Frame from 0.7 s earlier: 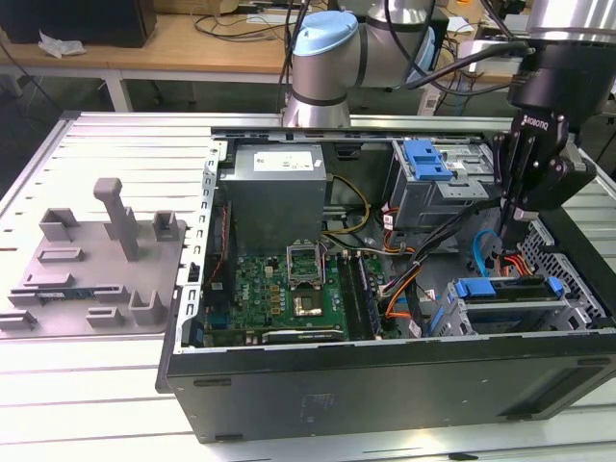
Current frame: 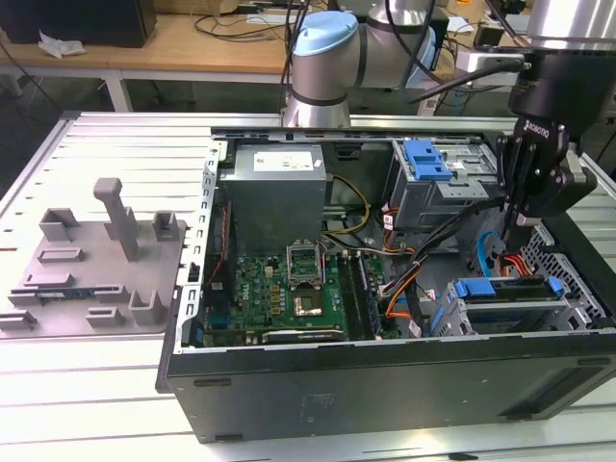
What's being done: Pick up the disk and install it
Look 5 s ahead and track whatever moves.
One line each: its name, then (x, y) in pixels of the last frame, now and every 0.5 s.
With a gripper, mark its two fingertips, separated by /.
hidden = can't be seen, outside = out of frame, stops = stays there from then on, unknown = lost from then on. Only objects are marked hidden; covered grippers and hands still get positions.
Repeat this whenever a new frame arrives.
gripper: (514, 239)/(516, 242) (515, 242)/(518, 245) (512, 244)/(514, 248) (513, 248)/(515, 252) (511, 244)/(513, 248) (512, 248)/(514, 252) (513, 250)/(516, 255) (516, 255)/(518, 260) (515, 258)/(518, 263) (516, 262)/(519, 267) (515, 264)/(518, 269)

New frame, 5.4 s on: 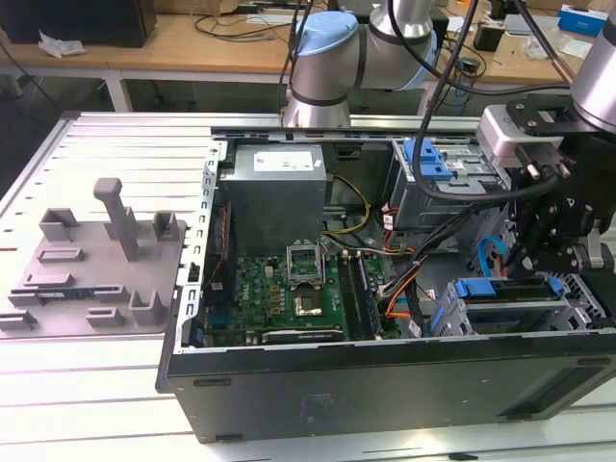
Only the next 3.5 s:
gripper: (517, 267)/(519, 272) (517, 268)/(520, 274) (517, 269)/(520, 274) (516, 271)/(518, 276) (515, 273)/(518, 278) (514, 275)/(516, 280) (518, 263)/(524, 274) (525, 254)/(531, 265)

